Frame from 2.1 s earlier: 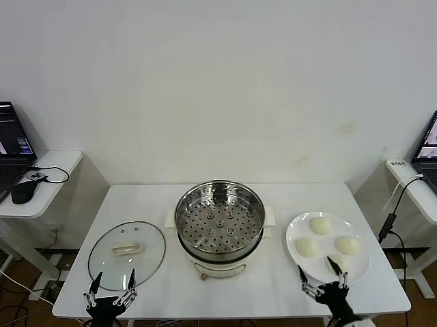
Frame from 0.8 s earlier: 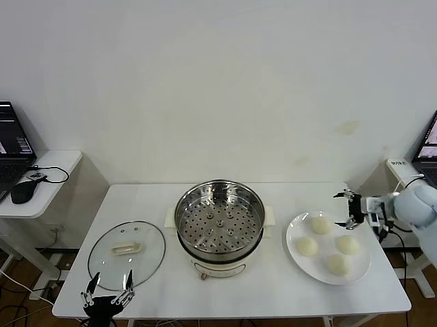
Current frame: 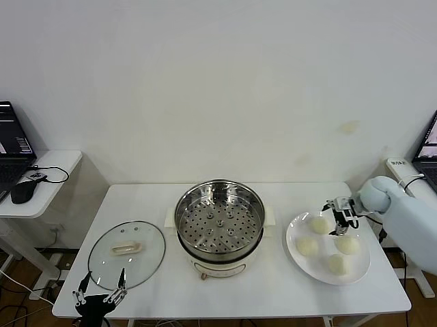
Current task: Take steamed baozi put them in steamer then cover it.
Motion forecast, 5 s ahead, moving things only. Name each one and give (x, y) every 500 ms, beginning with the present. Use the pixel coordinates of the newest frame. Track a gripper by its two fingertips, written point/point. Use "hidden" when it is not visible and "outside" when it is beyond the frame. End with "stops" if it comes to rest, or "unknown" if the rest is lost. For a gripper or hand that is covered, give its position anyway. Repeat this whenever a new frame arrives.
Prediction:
white baozi: (320, 225) (320, 225) (320, 225) (316, 203) (313, 182) (259, 169) (224, 184) (213, 200) (216, 200) stops
robot's left gripper: (84, 264)/(117, 262) (82, 264)/(116, 261) (82, 263)/(115, 261) (80, 262)/(114, 259) (82, 261)/(115, 258) (77, 258)/(111, 255) (71, 256)/(106, 252) (70, 256)/(104, 252) (70, 257)/(104, 253) (71, 258)/(105, 254) (74, 253)/(109, 251)
robot's right gripper: (318, 205)/(325, 228) (315, 206)/(322, 228) (316, 210)/(321, 227) (317, 200)/(322, 216) (295, 161)/(300, 179) (238, 154)/(248, 171) (205, 178)/(220, 191) (203, 192)/(220, 200) (204, 190)/(225, 199) (212, 178)/(233, 194) (265, 174)/(281, 198)

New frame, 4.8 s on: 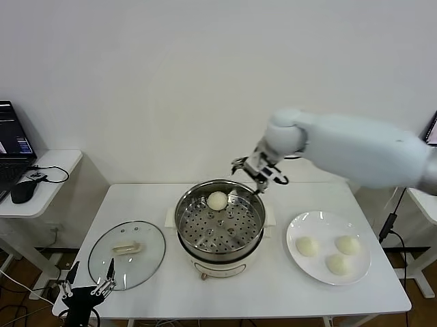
white baozi: (307, 247) (307, 247) (307, 247) (307, 247) (307, 247) (307, 247) (311, 240) (282, 222) (245, 202) (211, 200) (200, 213)
robot's left gripper: (72, 254)/(106, 252) (77, 254)/(111, 252) (73, 256)/(108, 254) (70, 259)/(106, 256) (69, 258)/(104, 255) (68, 258)/(104, 255) (68, 257)/(104, 254) (71, 252)/(107, 251) (67, 249)/(104, 247) (63, 251)/(100, 248) (64, 250)/(100, 247)
robot's right gripper: (241, 170)/(259, 191) (294, 188)/(306, 214) (312, 214)/(322, 239) (313, 227)/(322, 252) (304, 229)/(313, 253) (302, 232)/(308, 251) (306, 227)/(312, 245) (295, 186)/(300, 204) (243, 172)/(247, 190) (207, 189)/(209, 208) (195, 204)/(197, 223)

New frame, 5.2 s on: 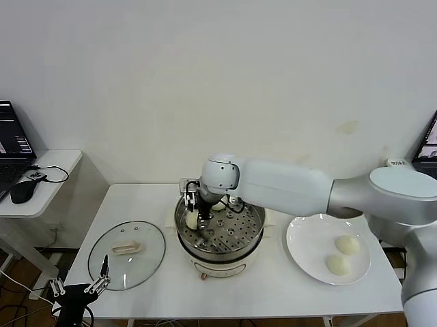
white baozi: (338, 264) (338, 264) (338, 264) (338, 264) (338, 264) (338, 264) (338, 264) (339, 257) (312, 224) (279, 185) (238, 201)
robot's left gripper: (64, 251)/(100, 248) (66, 249)/(102, 247) (73, 248)/(109, 247) (78, 251)/(113, 251) (79, 254)/(114, 253) (77, 254)/(112, 253) (77, 254)/(112, 253) (77, 254)/(112, 253) (75, 251)/(111, 250) (72, 249)/(109, 248) (66, 249)/(103, 247)
robot's right gripper: (193, 205)/(195, 225) (207, 189)/(213, 215) (271, 187)/(281, 213) (320, 221)/(331, 248) (338, 242)/(349, 270) (337, 247)/(346, 274) (334, 248)/(341, 271) (334, 245)/(341, 265) (322, 207)/(327, 226) (270, 171)/(277, 190) (225, 190)/(236, 208)

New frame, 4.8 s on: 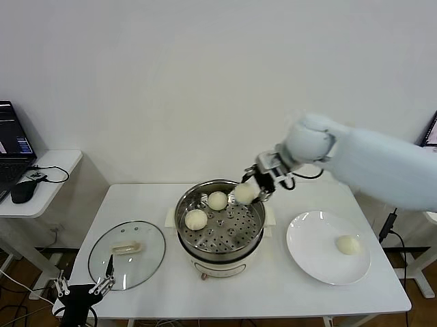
white baozi: (245, 193) (226, 212) (219, 228) (220, 235) stops
robot's right gripper: (238, 180)/(247, 200) (213, 202)/(228, 218) (208, 220)/(227, 230) (208, 227)/(232, 237) (212, 204)/(236, 219) (259, 176)/(273, 200) (313, 193)/(323, 218) (341, 217)/(350, 241) (350, 227)/(358, 252) (346, 229)/(352, 250) (344, 228)/(349, 245)

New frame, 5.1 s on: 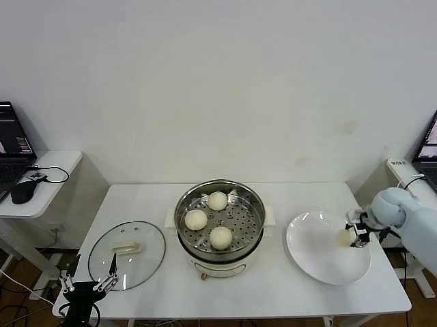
white baozi: (348, 237) (319, 199) (262, 187) (238, 204) (239, 213) stops
robot's left gripper: (73, 247)/(109, 246) (76, 245)/(112, 245) (75, 244)/(111, 243) (69, 242)/(106, 241) (68, 242)/(105, 241) (66, 242)/(103, 240) (68, 241)/(104, 239) (60, 236)/(97, 238) (75, 235)/(94, 249) (99, 231)/(107, 247) (111, 225)/(117, 242)
robot's right gripper: (344, 224)/(349, 241) (317, 187)/(321, 204) (260, 173)/(264, 192) (238, 190)/(241, 208) (238, 198)/(241, 216) (235, 183)/(237, 209) (236, 159)/(225, 186) (294, 168)/(269, 184) (349, 209)/(319, 214) (368, 225)/(336, 228) (372, 234)/(339, 236)

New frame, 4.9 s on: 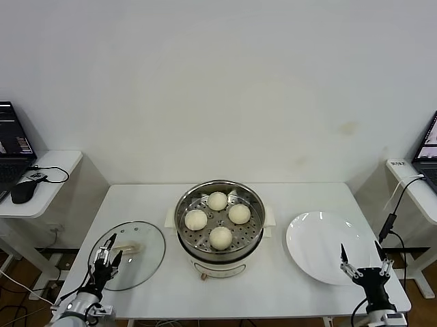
glass lid with cream handle: (127, 255) (126, 255) (126, 254) (124, 247) (122, 232) (119, 217) (140, 209) (178, 202) (213, 212) (220, 215) (220, 216)
robot's left gripper: (110, 227)/(117, 244) (114, 218)/(120, 235) (117, 216)/(122, 230) (119, 220)/(120, 225) (102, 212)/(103, 213) (94, 185)/(95, 186) (128, 174)/(128, 176) (169, 167)/(169, 169) (205, 175)/(205, 176) (215, 179)/(215, 181) (218, 181)/(218, 183)
robot's right gripper: (372, 232)/(340, 234) (371, 238)/(338, 241) (367, 241)/(335, 244) (363, 241)/(331, 244) (358, 238)/(327, 242) (352, 239)/(321, 243) (346, 238)/(316, 242) (332, 240)/(304, 245) (326, 242)/(298, 248) (322, 244)/(295, 250) (322, 246)/(294, 252)

